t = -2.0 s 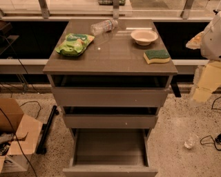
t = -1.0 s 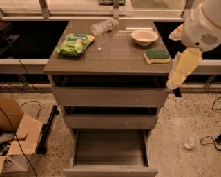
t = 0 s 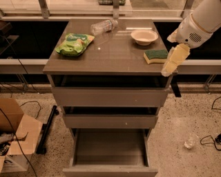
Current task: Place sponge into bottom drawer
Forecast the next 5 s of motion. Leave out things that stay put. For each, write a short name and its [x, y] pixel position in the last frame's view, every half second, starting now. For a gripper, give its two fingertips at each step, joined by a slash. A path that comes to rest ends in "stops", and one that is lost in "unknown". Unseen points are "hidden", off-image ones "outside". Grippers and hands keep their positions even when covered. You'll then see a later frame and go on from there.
green and yellow sponge: [157, 57] [157, 57] [157, 57] [157, 57] [156, 56] [155, 56] [154, 55] [147, 54] [136, 58] [128, 75] [123, 99]
robot gripper: [164, 75]/[164, 67] [155, 70]/[156, 63] [151, 66]/[152, 58] [150, 64]/[151, 57] [150, 63]/[150, 56] [151, 62]/[150, 56] [150, 61]/[150, 56] [143, 61]/[143, 55] [134, 66]/[133, 60] [126, 84]/[124, 77] [121, 108]/[120, 101]

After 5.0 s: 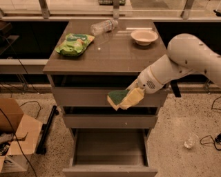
green and yellow sponge: [123, 99] [121, 105] [119, 108] [122, 119] [125, 128] [122, 133] [120, 132] [119, 132] [119, 134] [119, 138] [118, 142]
robot gripper: [121, 108]/[120, 101] [119, 113]/[118, 106] [118, 117]/[116, 110] [120, 127]/[119, 121] [123, 135]/[122, 130] [120, 139]/[119, 134] [116, 139]/[116, 133] [115, 138]/[115, 133] [115, 140]/[115, 136] [115, 144]/[115, 139] [114, 148]/[115, 143]

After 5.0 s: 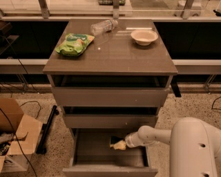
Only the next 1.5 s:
green and yellow sponge: [118, 142] [118, 147] [117, 148] [117, 149]
robot gripper: [114, 148]/[115, 143] [113, 151]/[114, 147] [113, 153]/[113, 149] [113, 154]/[113, 149]

